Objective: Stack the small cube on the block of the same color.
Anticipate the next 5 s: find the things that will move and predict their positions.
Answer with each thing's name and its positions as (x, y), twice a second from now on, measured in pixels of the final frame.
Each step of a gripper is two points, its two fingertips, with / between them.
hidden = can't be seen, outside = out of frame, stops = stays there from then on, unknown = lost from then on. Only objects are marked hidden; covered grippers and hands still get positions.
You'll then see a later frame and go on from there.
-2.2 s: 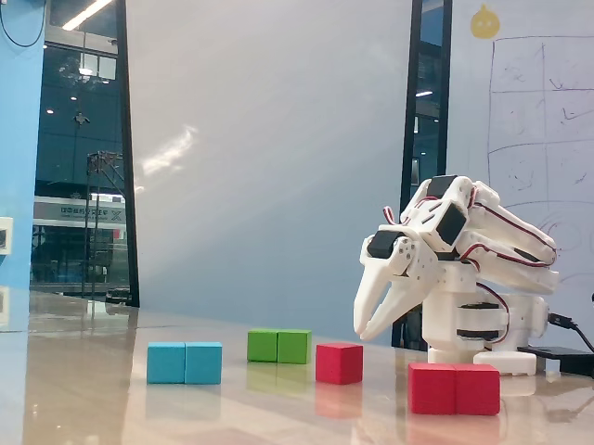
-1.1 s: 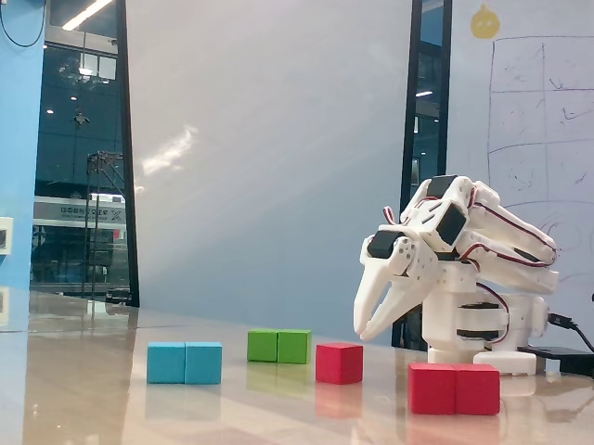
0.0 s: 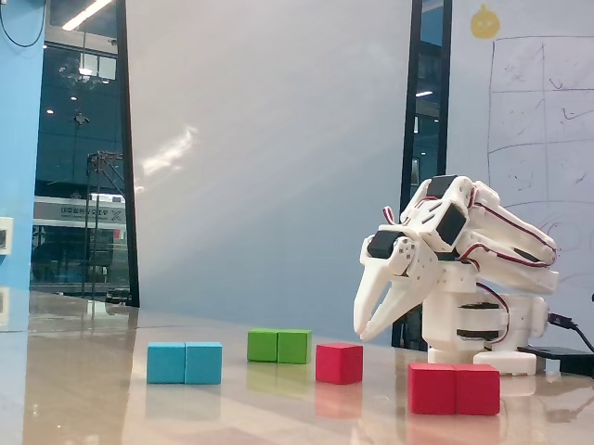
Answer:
gripper: (361, 340)/(361, 340) (361, 340)/(361, 340) (348, 284)/(348, 284) (300, 232)/(300, 232) (331, 293)/(331, 293) (343, 299)/(343, 299) (355, 310)/(355, 310) (355, 314)/(331, 316) (358, 311)/(315, 316) (363, 325)/(319, 337) (363, 353)/(319, 365)

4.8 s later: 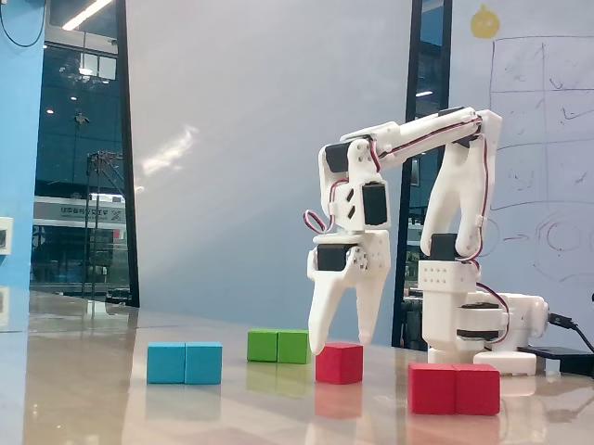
small red cube: (339, 363) (339, 363) (339, 363) (342, 363) (343, 362) (343, 362) (311, 307) (329, 213) (459, 216) (471, 251) (455, 302)
gripper: (364, 347)/(320, 359) (362, 359)/(318, 370) (363, 363)/(335, 370) (362, 365)/(342, 370) (361, 366)/(341, 370) (361, 366)/(341, 370) (328, 324)/(307, 317) (343, 227)/(332, 205) (464, 231)/(472, 211) (476, 266)/(487, 251) (474, 327)/(485, 321)

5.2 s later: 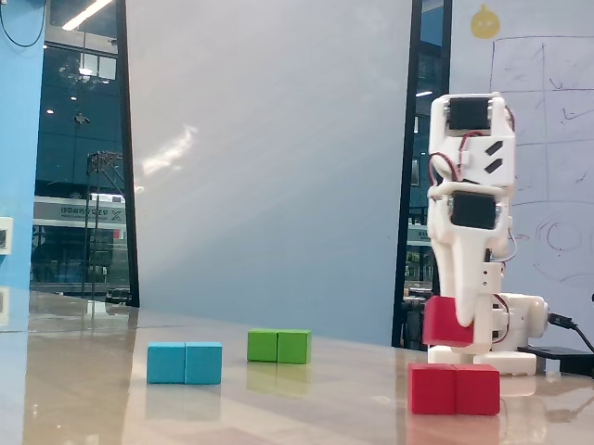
small red cube: (448, 322) (441, 331) (439, 337) (447, 339) (450, 339) (451, 343) stops
gripper: (454, 330)/(463, 325) (440, 330)/(449, 324) (441, 346)/(449, 345) (452, 347)/(463, 346) (454, 347)/(465, 345) (454, 345)/(474, 342) (449, 342)/(475, 336) (414, 286)/(423, 263) (317, 264)/(291, 228) (330, 287)/(325, 282) (330, 322)/(330, 321)

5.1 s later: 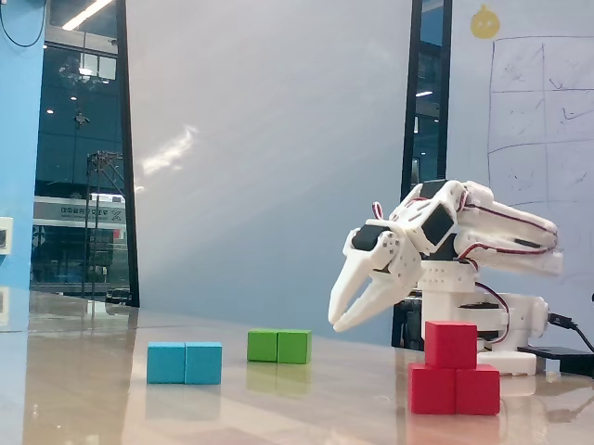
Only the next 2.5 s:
gripper: (333, 328)/(333, 328) (347, 336)/(347, 335) (363, 350)/(363, 349) stops

